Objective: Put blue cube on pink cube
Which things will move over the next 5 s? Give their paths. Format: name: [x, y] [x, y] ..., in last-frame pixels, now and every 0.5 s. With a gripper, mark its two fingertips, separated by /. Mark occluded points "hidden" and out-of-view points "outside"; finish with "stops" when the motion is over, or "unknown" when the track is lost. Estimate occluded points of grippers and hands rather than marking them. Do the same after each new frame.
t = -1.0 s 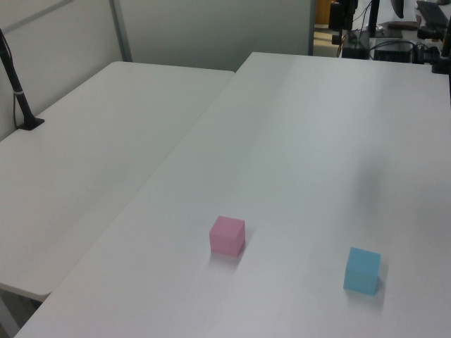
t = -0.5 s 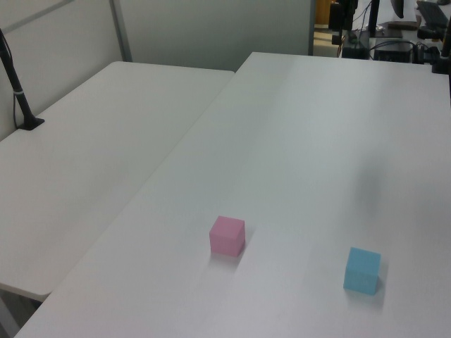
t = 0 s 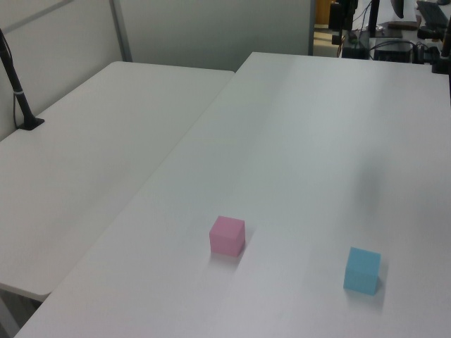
blue cube: [362, 271] [362, 271] [362, 271] [362, 271] [362, 271] [362, 271] [362, 271] [362, 271] [363, 272] [369, 232] [372, 177]
gripper: [349, 31]/[338, 45] [342, 37]/[334, 52] [336, 69]/[329, 88] [381, 138]/[379, 166] [380, 196]/[374, 226] [372, 227]/[362, 257] [372, 237]/[363, 268] [369, 250]/[361, 281] [363, 266]/[358, 285] [367, 230]/[364, 250] [373, 164]/[371, 182]

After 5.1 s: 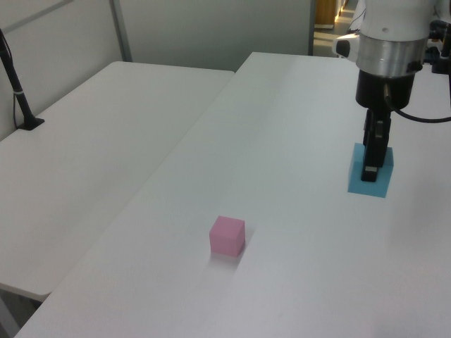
blue cube: [371, 170] [304, 159] [263, 179] [238, 197] [229, 210] [227, 214] [226, 216] stops
gripper: [368, 162]/[367, 179] [304, 149]/[299, 165] [266, 174]/[258, 189] [238, 189]/[229, 203] [231, 203]/[222, 217] [231, 205]/[222, 220] [231, 205]/[222, 220] [232, 203]/[221, 222] [246, 156]/[231, 177] [307, 52]/[299, 69] [344, 22]/[338, 35]

